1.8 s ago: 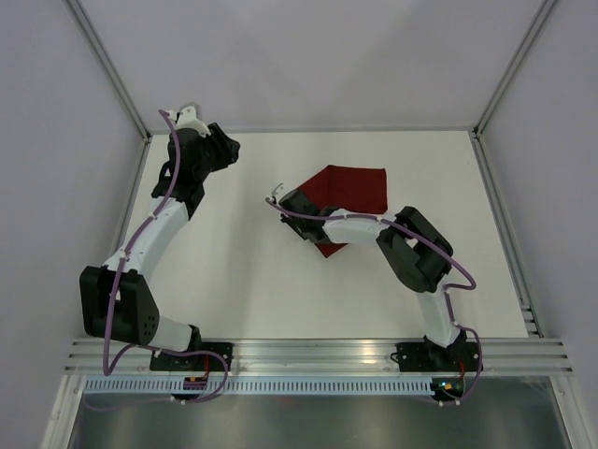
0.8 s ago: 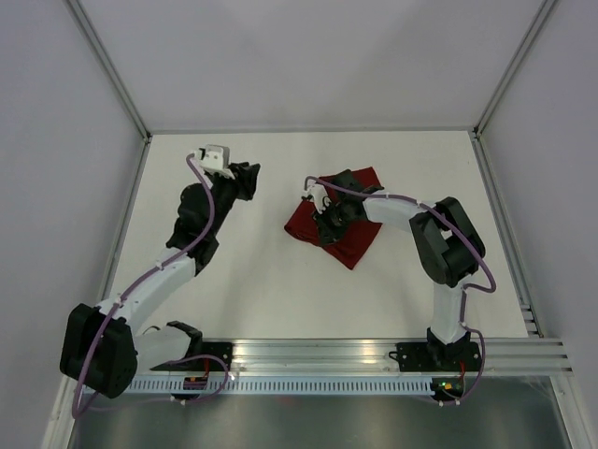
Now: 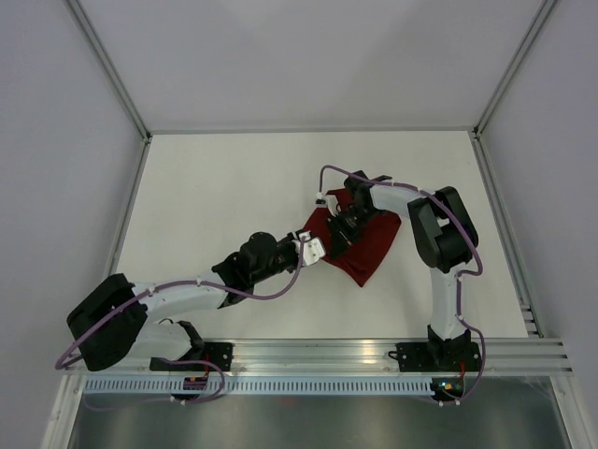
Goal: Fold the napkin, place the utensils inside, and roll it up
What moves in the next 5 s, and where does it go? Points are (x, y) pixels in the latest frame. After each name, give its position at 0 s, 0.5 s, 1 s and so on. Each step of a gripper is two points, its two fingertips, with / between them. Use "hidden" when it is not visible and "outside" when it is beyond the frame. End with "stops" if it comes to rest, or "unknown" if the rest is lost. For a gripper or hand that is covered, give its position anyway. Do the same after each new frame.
robot's left gripper: (313, 236)/(318, 247) (323, 250)/(324, 263) (328, 253)/(327, 267) (332, 250)/(331, 265) (330, 243)/(329, 258) (330, 254)/(330, 256) (336, 260)/(336, 260) (345, 271)/(345, 271) (343, 273)/(343, 273) (340, 274)/(340, 274) (338, 275)/(338, 275)
robot's right gripper: (332, 258)/(333, 257) (333, 259)/(334, 258) (333, 259)/(334, 258) (333, 259)/(334, 258) (333, 259)/(334, 258) (333, 259)/(334, 258) (339, 254)/(346, 249) (373, 214)/(382, 210) (393, 213)/(403, 205) (359, 259)/(363, 244) (353, 277)/(354, 261)

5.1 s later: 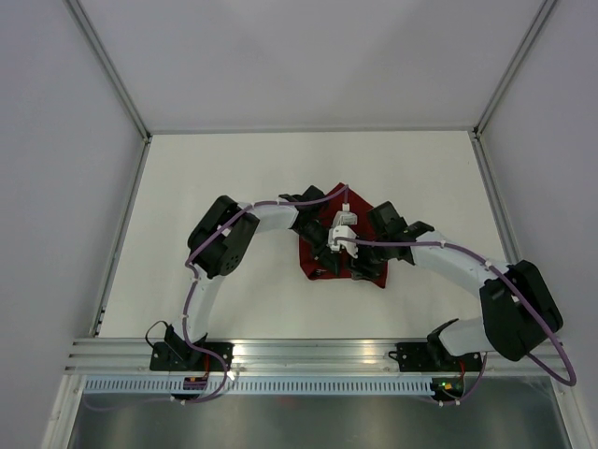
dark red napkin: (344, 240) (343, 240) (343, 241) (343, 241) (347, 243) (350, 245) (351, 245) (351, 245) (351, 245) (355, 246) (358, 247)
robot's left gripper: (338, 275)/(338, 275) (338, 276)/(338, 276) (337, 276)/(337, 276) (330, 266)/(332, 267) (315, 225)/(318, 226) (334, 244)/(338, 255) (341, 267)/(341, 279) (351, 273)/(350, 284) (351, 275)/(350, 284) (353, 278)/(352, 283) (356, 280)/(356, 283)
robot's right gripper: (352, 278)/(353, 262) (347, 280)/(347, 266) (347, 276)/(347, 274) (347, 275)/(347, 273) (349, 276)/(349, 275) (352, 279)/(352, 278) (352, 279)/(352, 278) (352, 279)/(352, 279) (352, 279)/(352, 279) (354, 279)/(354, 279) (358, 278)/(358, 278)

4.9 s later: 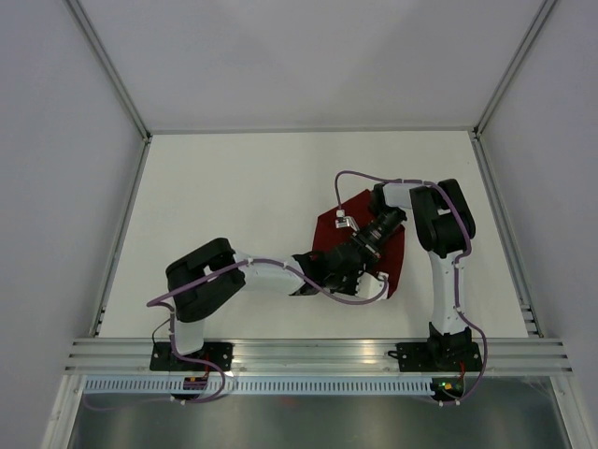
dark red napkin: (358, 247) (357, 251) (355, 256) (350, 254) (346, 254) (343, 254) (341, 253) (337, 251) (334, 250) (337, 250) (339, 253)
robot's left gripper: (356, 280)/(356, 283) (358, 288)/(358, 291) (354, 289)/(354, 291) (350, 288)/(350, 289) (346, 287)/(346, 288) (344, 286)/(344, 287) (342, 283)/(342, 284) (336, 273)/(336, 274) (304, 213)/(306, 214) (275, 181)/(282, 186) (325, 254)/(328, 264)
robot's right gripper: (358, 278)/(358, 278) (359, 249)/(364, 242) (392, 215)/(403, 207) (357, 272)/(360, 254) (355, 294)/(354, 277) (357, 300)/(356, 284) (353, 288)/(353, 285) stops

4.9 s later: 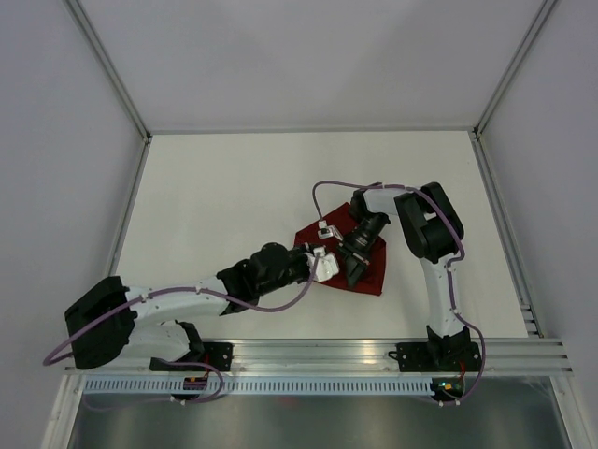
dark red napkin: (339, 253) (339, 253) (343, 253) (343, 254) (344, 256) (345, 260) (346, 265) (341, 267) stops
robot's left gripper: (324, 246)/(327, 256) (327, 279)/(326, 289) (336, 278)/(335, 290) (338, 273)/(337, 285) (344, 277)/(343, 281) (353, 284)/(353, 289) (351, 293)/(352, 297) stops
robot's right gripper: (349, 287)/(349, 287) (349, 287)/(349, 286) (350, 286)/(350, 286) (350, 286)/(351, 286) (352, 287)/(352, 286) (354, 264)/(359, 257) (390, 208)/(401, 198) (369, 279)/(369, 258) (357, 299)/(355, 275) (361, 301)/(359, 282) (360, 305)/(359, 289)

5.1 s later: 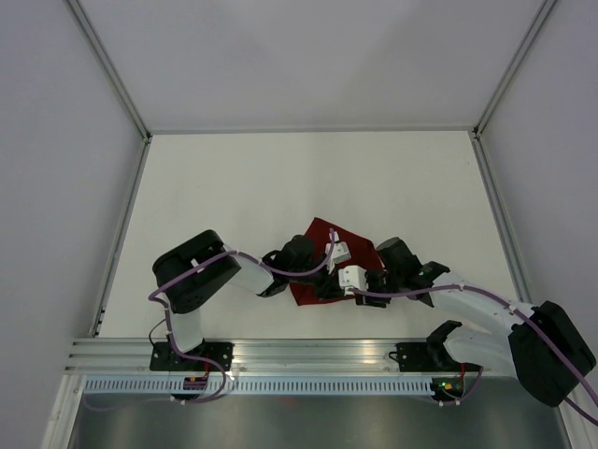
dark red napkin: (336, 267) (334, 265) (333, 264) (333, 264) (328, 263) (327, 263) (326, 264) (326, 265) (326, 266) (320, 262) (319, 262)
robot's left gripper: (347, 291)/(348, 294) (341, 287)/(344, 293) (330, 258)/(334, 263) (296, 255)/(296, 255) (266, 236)/(272, 236) (277, 228)/(285, 233) (321, 286)/(324, 298) (329, 288)/(331, 302) (334, 287)/(336, 298) (334, 289)/(334, 290) (334, 290)/(334, 290)
robot's right gripper: (358, 303)/(357, 289) (355, 294)/(355, 290) (355, 293)/(354, 289) (355, 292)/(354, 288) (350, 291)/(349, 288) (346, 292)/(346, 290) (344, 295)/(344, 293) (343, 296)/(344, 294) (343, 296)/(343, 294) (341, 286)/(343, 284) (346, 255)/(348, 252)

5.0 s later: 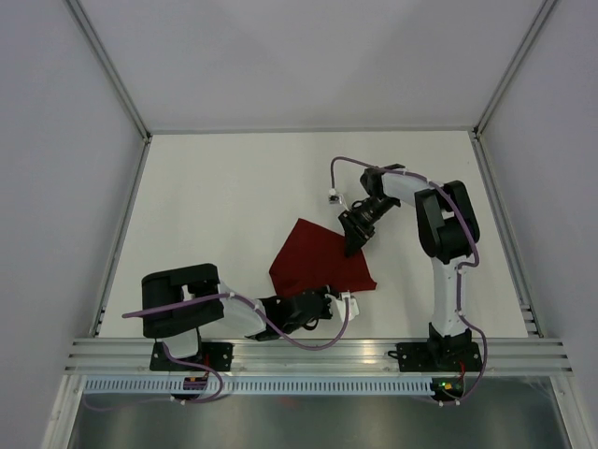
dark red napkin: (319, 262) (319, 262) (319, 262) (320, 263) (321, 264) (323, 265) (327, 267) (333, 266) (340, 260) (342, 247) (342, 244)
robot's left gripper: (334, 290)/(334, 290) (334, 291)/(334, 291) (334, 291)/(334, 291) (335, 292)/(335, 292) (334, 290)/(334, 290) (337, 292)/(337, 292) (339, 290)/(339, 290) (343, 288)/(343, 289) (351, 279)/(351, 279) (345, 260)/(345, 260) (347, 261)/(347, 261)
robot's right gripper: (346, 255)/(348, 252) (360, 237)/(366, 229) (357, 253)/(361, 246) (352, 258)/(353, 257) (359, 258)/(359, 258) (359, 257)/(359, 257) (360, 256)/(360, 256) (363, 254)/(363, 254) (376, 250)/(376, 250) (383, 244)/(383, 244) (383, 241)/(383, 241)

